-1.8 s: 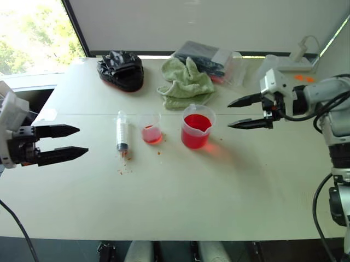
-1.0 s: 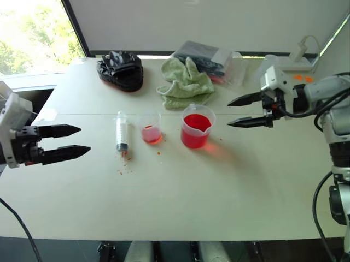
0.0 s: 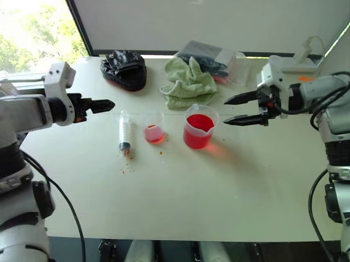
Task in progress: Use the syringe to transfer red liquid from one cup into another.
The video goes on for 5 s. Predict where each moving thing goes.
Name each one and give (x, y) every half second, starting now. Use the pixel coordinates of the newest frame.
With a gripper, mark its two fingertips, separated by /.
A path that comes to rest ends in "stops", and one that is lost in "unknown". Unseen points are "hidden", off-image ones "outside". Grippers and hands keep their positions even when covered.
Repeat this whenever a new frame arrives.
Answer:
clear plastic syringe: (125, 133) (127, 132) (127, 132) (127, 132) (127, 132) (123, 128) (105, 112) (90, 80) (152, 33) (205, 48) (213, 78)
left gripper: (94, 102)/(115, 105) (94, 109)/(115, 110) (102, 120)/(124, 122) (110, 128)/(132, 130) (114, 130)/(135, 131) (117, 128)/(131, 129) (102, 108)/(113, 111) (92, 77)/(100, 80) (155, 33)/(165, 36) (208, 48)/(217, 53) (215, 81)/(224, 87)
right gripper: (224, 103)/(223, 122) (222, 105)/(221, 124) (222, 107)/(221, 125) (223, 108)/(221, 126) (223, 108)/(221, 126) (224, 107)/(222, 126) (226, 107)/(223, 125) (228, 106)/(224, 124) (240, 91)/(231, 109) (256, 79)/(242, 93) (261, 68)/(245, 78)

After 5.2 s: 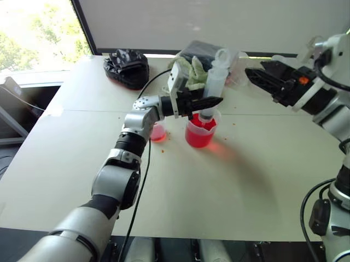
clear plastic syringe: (214, 89) (212, 92) (211, 93) (211, 93) (210, 93) (209, 93) (204, 92) (204, 92) (205, 87) stops
left gripper: (215, 92)/(223, 99) (214, 95)/(220, 103) (213, 96)/(220, 104) (212, 96)/(219, 104) (212, 96)/(219, 104) (211, 96)/(218, 103) (205, 94)/(212, 102) (205, 94)/(212, 102) (206, 88)/(213, 96) (209, 86)/(217, 94) (208, 89)/(215, 97)
right gripper: (260, 63)/(245, 70) (252, 57)/(241, 60) (229, 61)/(217, 65) (221, 67)/(211, 70) (220, 68)/(210, 71) (223, 64)/(216, 65) (215, 62)/(208, 64) (215, 63)/(209, 65) (219, 54)/(213, 56) (221, 50)/(215, 52) (218, 51)/(212, 54)

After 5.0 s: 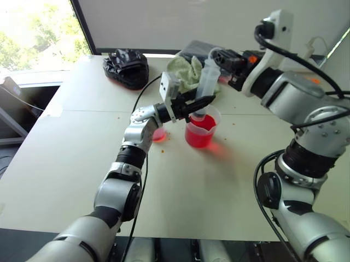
clear plastic syringe: (207, 87) (207, 87) (207, 88) (208, 86) (208, 86) (207, 86) (212, 89) (217, 93) (207, 71) (190, 44) (150, 52)
left gripper: (208, 89)/(215, 97) (208, 91)/(215, 98) (208, 92)/(215, 100) (208, 92)/(215, 99) (208, 92)/(215, 99) (209, 92)/(217, 99) (212, 94)/(220, 103) (215, 99)/(223, 108) (207, 78)/(216, 85) (192, 53)/(203, 58) (152, 59)/(164, 64)
right gripper: (218, 51)/(212, 54) (219, 51)/(212, 54) (219, 51)/(213, 54) (220, 47)/(213, 51) (221, 46)/(214, 49) (221, 47)/(210, 51) (243, 48)/(221, 53) (259, 38)/(238, 46) (254, 36)/(237, 41) (247, 37)/(234, 39) (230, 48)/(218, 50)

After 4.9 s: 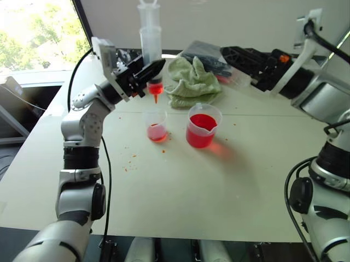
clear plastic syringe: (151, 48) (145, 68) (155, 75) (158, 78) (158, 78) (158, 78) (158, 80) (155, 80) (151, 83) (150, 86) (142, 80)
left gripper: (153, 56)/(166, 60) (148, 75)/(159, 79) (156, 81)/(166, 86) (160, 83)/(169, 88) (160, 83)/(169, 88) (160, 83)/(169, 88) (160, 83)/(169, 89) (156, 81)/(166, 86) (152, 82)/(162, 87) (151, 85)/(160, 90) (143, 81)/(153, 85)
right gripper: (232, 48)/(220, 50) (220, 47)/(210, 49) (171, 12)/(161, 16) (146, 39)/(141, 42) (147, 40)/(141, 42) (147, 41)/(141, 43) (147, 44)/(141, 46) (142, 43)/(137, 47) (138, 50)/(132, 52) (137, 55)/(131, 58) (132, 65)/(125, 68)

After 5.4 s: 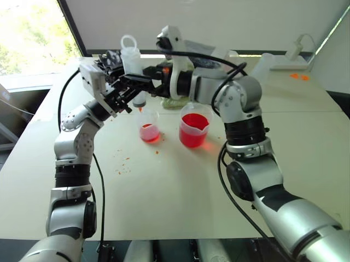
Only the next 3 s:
clear plastic syringe: (134, 74) (129, 74) (122, 77) (106, 101) (106, 131) (121, 133) (136, 135)
left gripper: (136, 76)/(147, 80) (131, 74)/(142, 78) (124, 73)/(134, 75) (107, 94)/(116, 96) (101, 120)/(110, 122) (101, 118)/(113, 122) (101, 116)/(115, 121)
right gripper: (127, 74)/(119, 78) (155, 60)/(148, 64) (177, 57)/(171, 61) (187, 69)/(182, 73) (201, 77)/(195, 83) (217, 82)/(208, 94) (234, 86)/(222, 105)

